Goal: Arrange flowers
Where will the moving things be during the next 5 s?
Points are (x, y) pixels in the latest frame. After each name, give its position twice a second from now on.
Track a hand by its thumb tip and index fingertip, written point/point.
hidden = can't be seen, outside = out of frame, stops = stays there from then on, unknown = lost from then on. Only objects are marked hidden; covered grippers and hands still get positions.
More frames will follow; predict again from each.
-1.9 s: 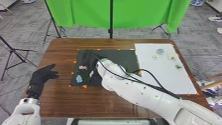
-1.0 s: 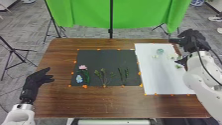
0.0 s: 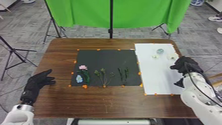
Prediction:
pale blue flower: hidden (179, 69) (178, 69) (164, 61) (141, 46) (117, 49) (95, 62) (96, 67) (97, 68) (98, 69) (99, 70)
right robot hand: (170, 67)/(175, 63) (175, 63)/(180, 59) (176, 66)/(180, 63) (163, 61)/(165, 58) (142, 49)/(140, 45) (120, 51)/(117, 47) (96, 64)/(93, 61) (97, 67)/(94, 64) (98, 64)/(97, 61) (98, 60)/(100, 55) (105, 53)/(110, 47)

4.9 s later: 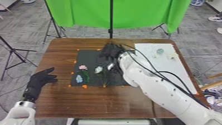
small cream flower: (155, 57) hidden hidden hidden (154, 59) (145, 43) (113, 55) (111, 62) (110, 68) (108, 74) (108, 75)
right robot hand: (98, 56)/(102, 51) (134, 39)/(139, 34) (145, 43)/(149, 38) (149, 51)/(152, 47) (154, 59)/(155, 56) (146, 44)/(147, 41) (113, 56)/(114, 52) (111, 62)/(112, 58) (109, 67)/(110, 64) (111, 69)/(113, 65) (130, 52)/(134, 46)

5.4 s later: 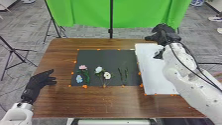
large white flower: hidden hidden (168, 57) (149, 50) (132, 48) (122, 61) (123, 64) (123, 66) (124, 67) stops
right robot hand: (145, 39)/(152, 31) (158, 52)/(161, 47) (164, 61)/(165, 57) (147, 52)/(148, 48) (131, 47)/(132, 43) (120, 59)/(121, 56) (120, 62)/(122, 59) (119, 64)/(123, 61) (117, 63)/(123, 60) (116, 59)/(124, 54) (139, 44)/(147, 38)

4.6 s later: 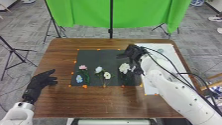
teal flower: (160, 51) hidden hidden (159, 53) (154, 50) (142, 57) (133, 70) (132, 72) (131, 74) (131, 75) (130, 75)
left robot hand: (58, 82)/(55, 70) (58, 83)/(55, 70) (53, 77)/(51, 66) (53, 76)/(50, 65) (52, 75)/(49, 65) (51, 76)/(49, 66) (52, 76)/(49, 66) (52, 76)/(50, 66) (52, 76)/(50, 65) (52, 75)/(49, 65) (53, 74)/(52, 64)
right robot hand: (116, 57)/(125, 52) (145, 41)/(153, 35) (152, 53)/(158, 48) (155, 54)/(158, 50) (153, 51)/(154, 47) (143, 58)/(143, 54) (134, 71)/(134, 67) (135, 72)/(134, 69) (142, 69)/(140, 64) (150, 67)/(147, 59) (159, 63)/(152, 51)

